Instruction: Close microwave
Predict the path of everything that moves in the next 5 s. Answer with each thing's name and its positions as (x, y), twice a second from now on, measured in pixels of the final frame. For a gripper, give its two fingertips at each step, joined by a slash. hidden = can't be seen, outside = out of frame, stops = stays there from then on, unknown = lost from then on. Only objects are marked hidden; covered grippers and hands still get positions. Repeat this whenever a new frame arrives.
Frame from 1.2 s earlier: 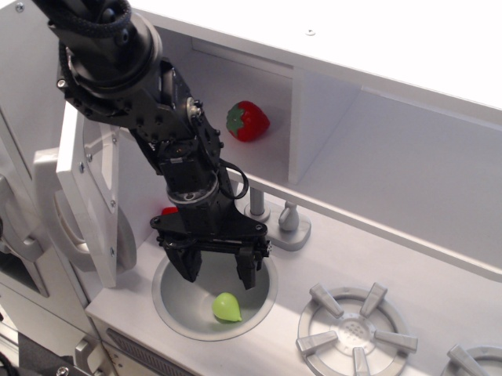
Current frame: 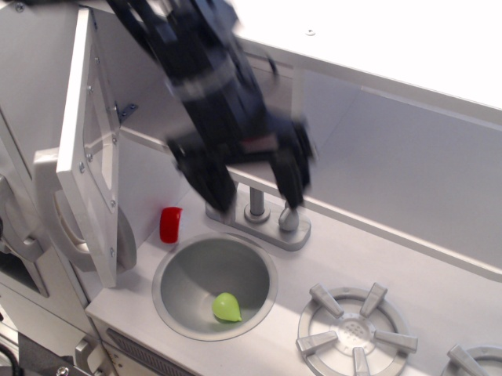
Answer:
white microwave door: (92, 149) (92, 149) (92, 149) (95, 149) (101, 148) (136, 136) (169, 125) (169, 125) (169, 125) (173, 122) (191, 107)
black robot gripper: (224, 212)/(296, 208) (134, 148)/(206, 138) (43, 84)/(117, 67) (28, 83)/(102, 66) (63, 123)/(139, 111) (132, 124)/(207, 107) (171, 110)/(248, 85) (99, 128)/(174, 110) (60, 144)/(128, 135) (100, 138)/(163, 129) (130, 122)/(192, 110)

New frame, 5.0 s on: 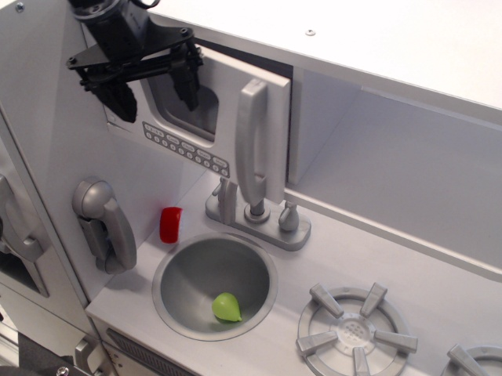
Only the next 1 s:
black robot gripper: (130, 122)/(192, 110) (145, 122)/(207, 110) (70, 171)/(141, 164)

